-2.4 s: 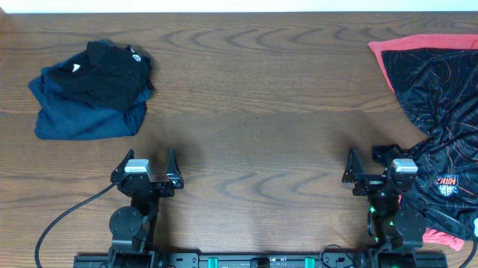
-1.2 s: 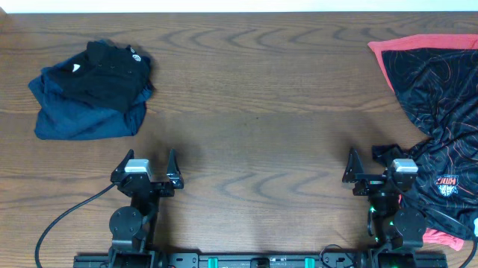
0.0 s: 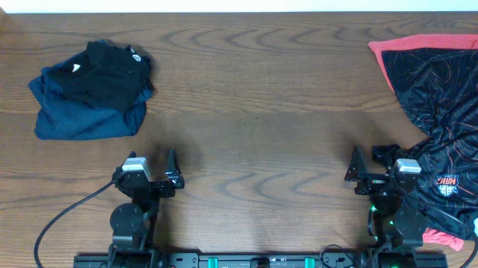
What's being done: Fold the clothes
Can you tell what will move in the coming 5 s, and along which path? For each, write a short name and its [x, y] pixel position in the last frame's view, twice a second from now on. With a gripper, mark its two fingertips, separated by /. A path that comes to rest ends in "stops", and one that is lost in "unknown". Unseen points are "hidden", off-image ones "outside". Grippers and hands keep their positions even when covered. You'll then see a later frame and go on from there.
black patterned jersey: [444, 132] [444, 132] [444, 132] [444, 132] [444, 132] [444, 132] [443, 129] [442, 126] [432, 123] [387, 119] [351, 116]
robot's left gripper: [138, 148]/[176, 148] [138, 143]/[177, 141] [140, 142]/[179, 137] [145, 142]/[183, 138] stops
robot's right gripper: [358, 148]/[397, 151] [365, 135]/[404, 142] [351, 128]/[385, 133] [398, 153]/[425, 171] [397, 153]/[421, 170] [396, 152]/[414, 166] [394, 154]/[410, 166] [402, 159]/[402, 159] [413, 110]/[413, 110] [320, 94]/[320, 94] [263, 81]/[265, 81]

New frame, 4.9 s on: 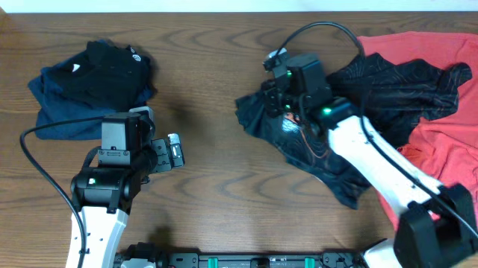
black patterned jersey: [351, 116] [347, 119] [347, 119] [347, 119] [341, 112] [304, 93] [282, 84] stops
robot's left gripper: [146, 141]/[184, 137] [146, 123]/[185, 120] [203, 103]/[234, 105] [254, 123]/[280, 126] [263, 115]/[264, 115] [163, 29]/[199, 24] [211, 102]/[242, 99] [274, 113]/[301, 112] [285, 125]/[310, 115] [290, 117]/[314, 106] [295, 122]/[312, 114]
robot's right gripper: [264, 87]/[264, 87] [282, 75]/[318, 71] [353, 97]/[392, 107] [367, 103]/[406, 115] [367, 107]/[405, 118] [367, 107]/[405, 119] [367, 108]/[405, 119] stops

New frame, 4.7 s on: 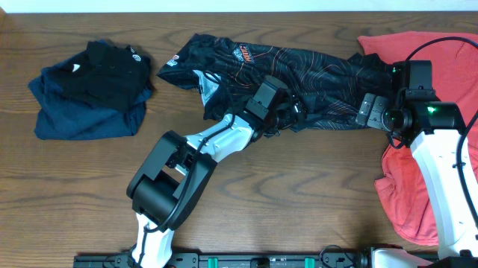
black patterned jersey: [282, 84] [282, 85] [281, 89] [278, 100] [276, 105] stops
robot's left gripper: [291, 118]/[315, 108] [300, 119]/[307, 116] [296, 130]/[296, 130] [216, 151]/[217, 151] [192, 165]/[223, 160] [205, 146]/[235, 141] [214, 124]/[243, 121] [220, 116]/[246, 111] [216, 121]/[241, 116] [222, 125]/[233, 123] [225, 123]/[232, 122]
robot's right gripper: [367, 111]/[406, 122] [367, 111]/[406, 123] [366, 111]/[406, 122] [363, 120]/[403, 129] [357, 128]/[396, 138] [351, 153]/[370, 160] [354, 153]/[377, 164] [354, 155]/[378, 167] stops

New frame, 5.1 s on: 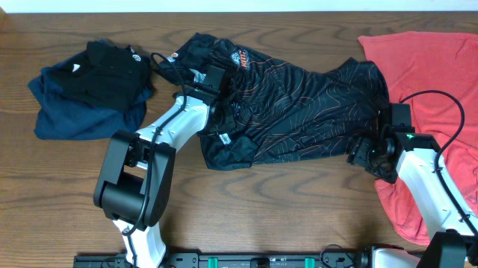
black patterned jersey: [276, 105] [276, 105] [276, 105] [276, 105] [276, 105] [271, 108] [267, 111] stops
red shirt: [430, 128] [430, 128] [430, 128] [430, 128] [430, 128] [430, 128] [430, 128] [430, 128] [432, 128] [439, 129] [442, 130]
robot's left gripper: [225, 124]/[232, 122] [231, 128]/[239, 127] [225, 131]/[236, 129] [232, 124]/[233, 124] [215, 124]/[215, 124] [171, 160]/[172, 159] stops
robot's right gripper: [354, 158]/[378, 170] [354, 158]/[378, 170] [354, 158]/[378, 170] [354, 158]/[378, 170] [354, 157]/[378, 170] [357, 158]/[381, 170] [359, 159]/[384, 171] [381, 160]/[400, 172] [395, 160]/[395, 160] [439, 165]/[439, 165] [467, 125]/[467, 125]

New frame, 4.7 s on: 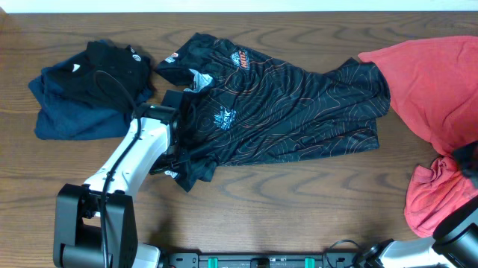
red shirt: [442, 130] [442, 130] [442, 130] [446, 137] [451, 147] stops
robot's right gripper: [468, 165]/[468, 165] [430, 96]/[430, 96] [401, 89]/[401, 89] [416, 88]/[416, 88] [468, 115]/[468, 115] [449, 79]/[463, 88] [397, 108]/[408, 114] [359, 126]/[369, 130] [365, 145]/[370, 146] [394, 150]/[404, 152] [390, 144]/[397, 146]

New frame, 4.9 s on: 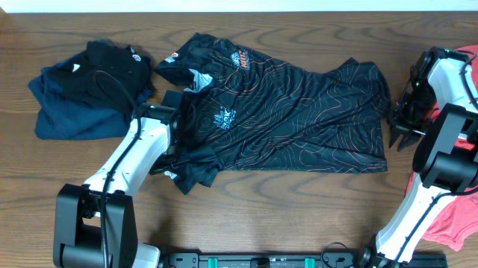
black patterned jersey: [272, 115] [272, 115] [272, 115] [272, 115] [272, 115] [272, 115] [271, 116] [271, 111] [280, 112] [291, 121] [291, 121]
robot's left gripper: [170, 162]/[170, 162] [170, 162]/[170, 161] [170, 162]/[170, 162] [170, 162]/[170, 162] [169, 162]/[170, 162] [170, 162]/[170, 162] [167, 169]/[168, 169] [158, 158]/[158, 157] [144, 128]/[145, 128] [168, 132]/[176, 129] [209, 158]/[237, 151]
robot's right gripper: [391, 147]/[397, 149] [397, 144]/[406, 149] [374, 167]/[388, 179] [369, 162]/[381, 175] [374, 159]/[384, 172] [379, 166]/[379, 166] [379, 171]/[379, 171] [415, 137]/[415, 137] [453, 131]/[453, 131] [457, 130]/[457, 130] [457, 131]/[457, 131]

